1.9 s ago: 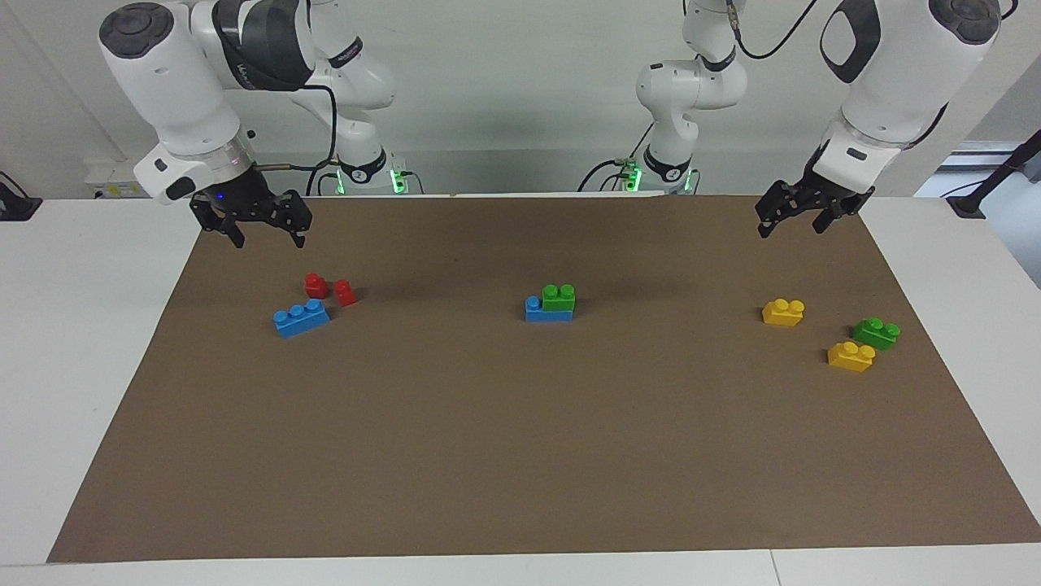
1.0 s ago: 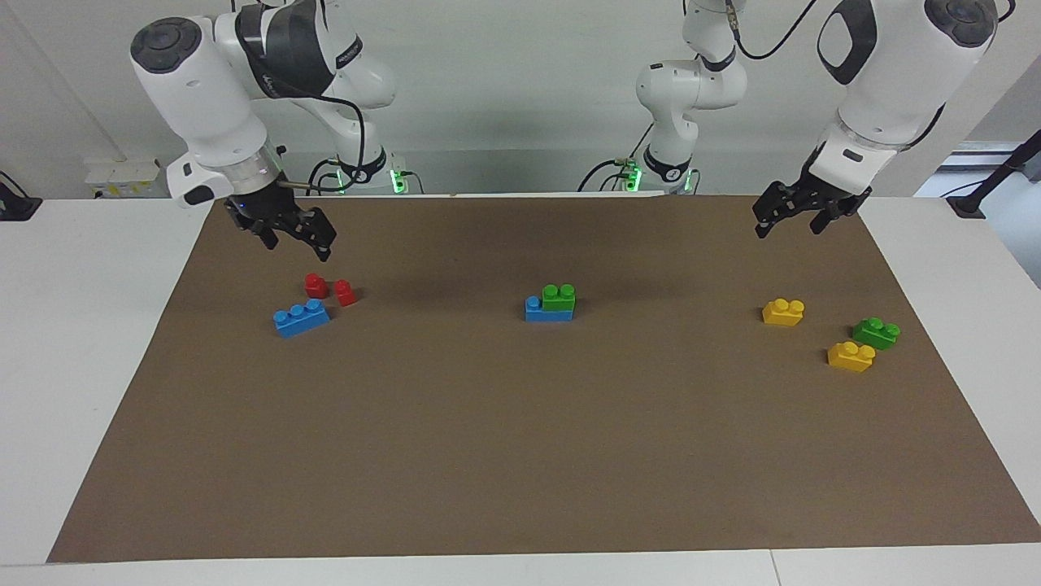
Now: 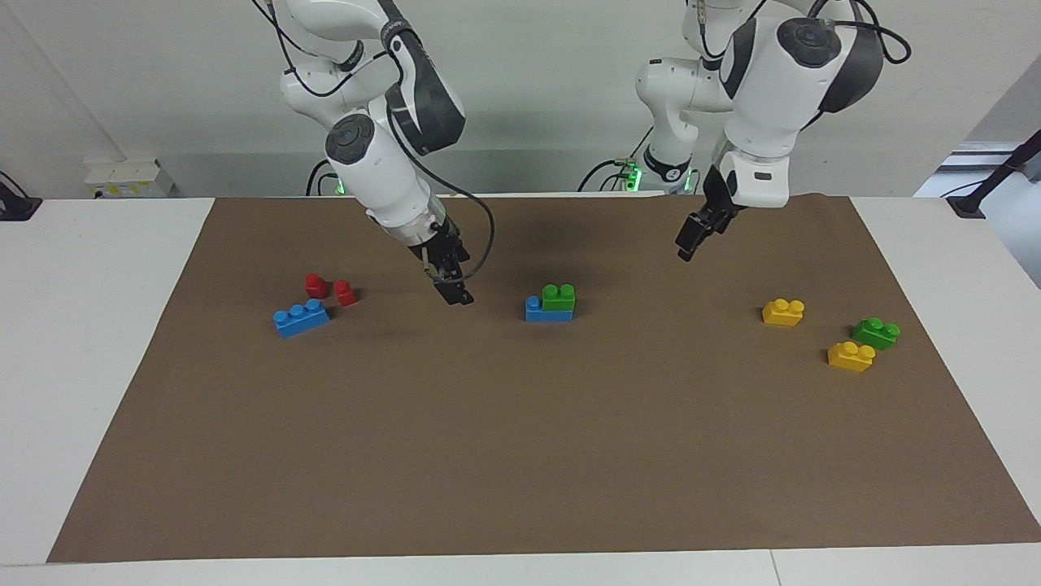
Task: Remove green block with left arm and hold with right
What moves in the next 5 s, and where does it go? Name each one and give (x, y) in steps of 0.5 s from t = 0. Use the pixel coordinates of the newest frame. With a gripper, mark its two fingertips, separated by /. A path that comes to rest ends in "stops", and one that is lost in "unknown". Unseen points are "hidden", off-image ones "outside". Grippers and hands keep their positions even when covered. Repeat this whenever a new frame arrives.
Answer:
robot's left gripper: (688, 258)/(719, 232) (635, 257)/(641, 222) (597, 275)/(591, 240) (580, 297)/(569, 262) (577, 305)/(566, 270) (577, 310)/(564, 276) (577, 317)/(563, 283) (576, 318)/(564, 285) (575, 317)/(567, 295) (569, 311)/(565, 299) (573, 302)/(569, 290)
robot's right gripper: (465, 262)/(469, 301) (500, 269)/(503, 305) (516, 277)/(520, 311) (523, 287)/(526, 321) (526, 296)/(529, 330) (529, 305)/(531, 330) (531, 313)/(532, 325) stops

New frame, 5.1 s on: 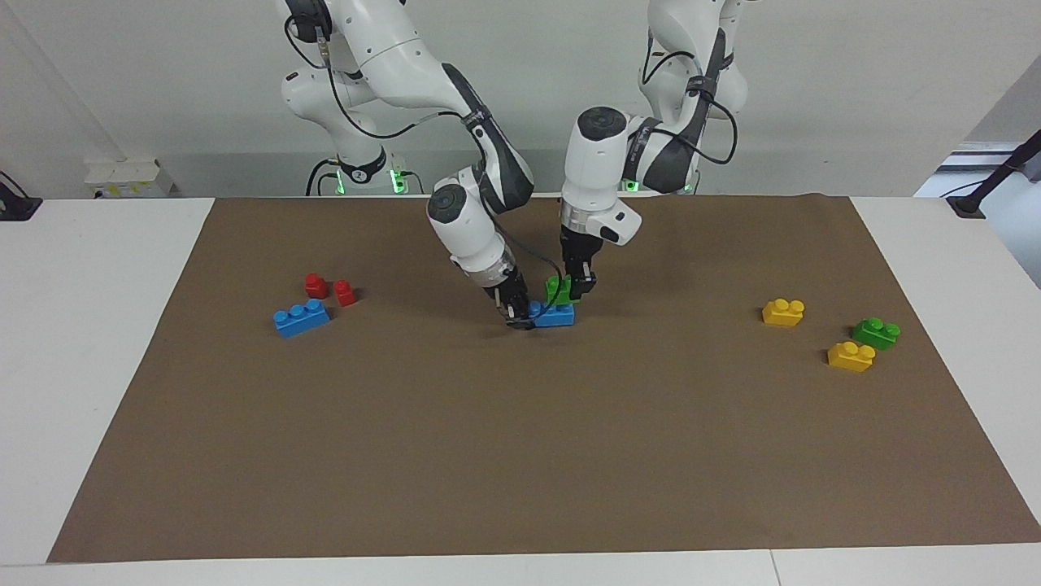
green block: (560, 290) (600, 280) (694, 290) (748, 291) (768, 324) (779, 360) (783, 374) (787, 383) stops
long blue block: (551, 314) (520, 318) (405, 332) (361, 337) (349, 339) stops
robot's left gripper: (576, 299)/(571, 287) (616, 291)/(611, 279) (723, 300)/(719, 286) (774, 302)/(775, 289) (780, 339)/(782, 327) (795, 372)/(795, 360) (802, 390)/(802, 377) (805, 400)/(806, 367) (812, 397)/(822, 365) (812, 343)/(835, 318) (796, 275)/(840, 263)
robot's right gripper: (531, 315)/(532, 328) (499, 321)/(500, 336) (373, 339)/(375, 353) (334, 344)/(336, 358) (333, 346)/(335, 359) (327, 351)/(329, 364) (330, 347)/(332, 365) (320, 326)/(325, 363) (301, 295)/(322, 325) (259, 250)/(307, 258) (240, 244)/(295, 248)

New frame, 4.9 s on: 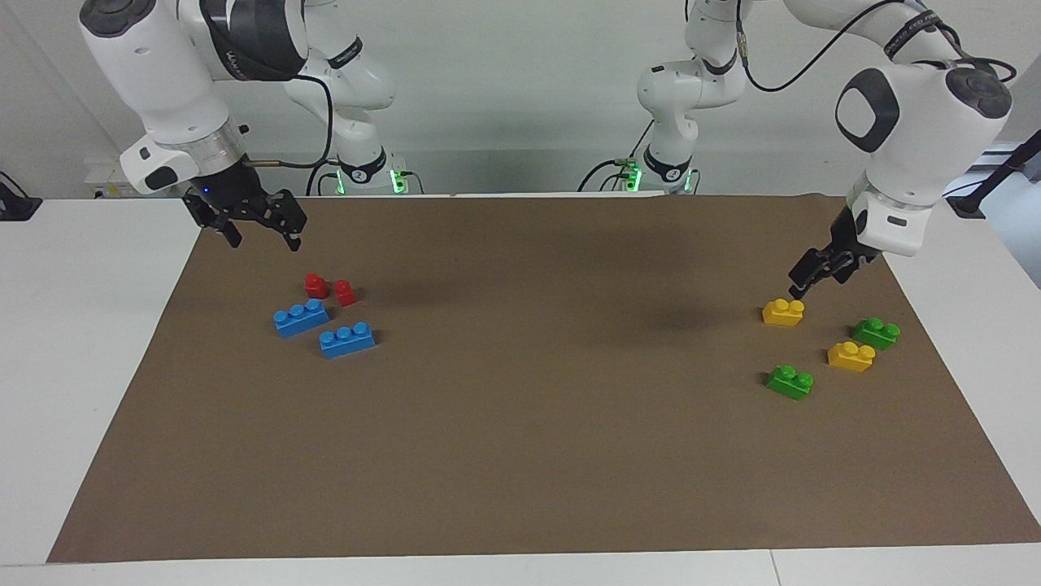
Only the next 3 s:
robot's left gripper: (799, 297)/(839, 281) (781, 241)/(831, 235) (780, 231)/(831, 227) stops

